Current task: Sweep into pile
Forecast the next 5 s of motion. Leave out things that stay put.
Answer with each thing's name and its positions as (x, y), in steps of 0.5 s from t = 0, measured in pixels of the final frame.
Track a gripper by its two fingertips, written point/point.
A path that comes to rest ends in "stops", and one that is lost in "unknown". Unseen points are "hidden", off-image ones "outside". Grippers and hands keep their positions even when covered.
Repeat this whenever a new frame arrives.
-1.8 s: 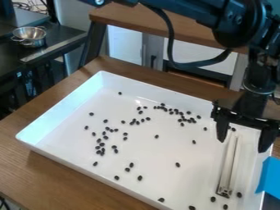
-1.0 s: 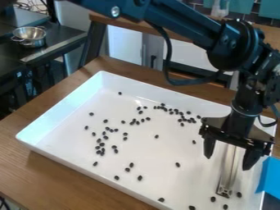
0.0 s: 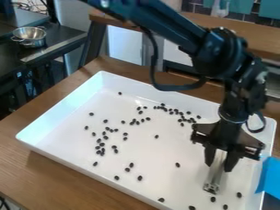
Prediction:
silver metal bar: (218, 162) (167, 153) (138, 148) (126, 140) (113, 133) (111, 128) (149, 132) (188, 136) (227, 140) (232, 146) (229, 147)
black beans: (145, 135) (144, 135) (143, 135) (138, 133) (134, 132) (131, 130) stops
gripper: (209, 166)/(227, 171) (159, 155)/(175, 161) (129, 148)/(144, 154) (117, 140)/(131, 146) (105, 132)/(119, 138) (103, 126)/(117, 132) (141, 132)/(156, 137) (179, 137)/(196, 142) (217, 142)/(235, 147) (223, 150)/(241, 155) (220, 151)/(237, 156)

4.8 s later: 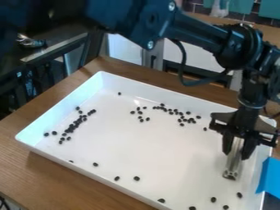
silver metal bar: (236, 150) (218, 143) (201, 137) (184, 131) (166, 126) (144, 120) (103, 111) (87, 112) (125, 109) (183, 128) (221, 165)
black beans: (131, 130) (130, 130) (130, 129) (127, 128) (123, 128) (118, 127) (108, 125) (101, 126) stops
gripper: (227, 154)/(244, 160) (210, 146)/(226, 152) (193, 138)/(208, 144) (175, 132)/(190, 137) (156, 126)/(171, 131) (134, 120)/(147, 124) (93, 110)/(105, 114) (79, 110)/(92, 114) (117, 113)/(133, 113) (174, 132)/(192, 131) (211, 167)/(232, 168)

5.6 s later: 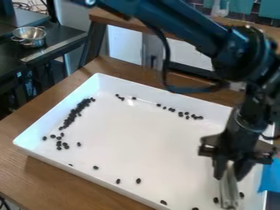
silver metal bar: (228, 180) (241, 194) (234, 199) (188, 189) (149, 175) (117, 162) (76, 146) (73, 142) (104, 135) (176, 126) (192, 134)
black beans: (100, 127) (100, 127) (100, 127) (98, 126) (96, 126) (92, 125) (88, 123) (82, 128) (79, 131) stops
white tray: (155, 145) (155, 145) (155, 145) (155, 145) (154, 146) (154, 146) (154, 146) (152, 150) (150, 153) stops
gripper: (218, 179)/(239, 181) (229, 192)/(252, 194) (223, 195)/(245, 198) (177, 187)/(197, 191) (140, 173)/(157, 180) (110, 159)/(125, 168) (70, 143)/(83, 153) (65, 139)/(80, 148) (95, 132)/(112, 140) (167, 126)/(184, 131) (183, 136)/(200, 140)

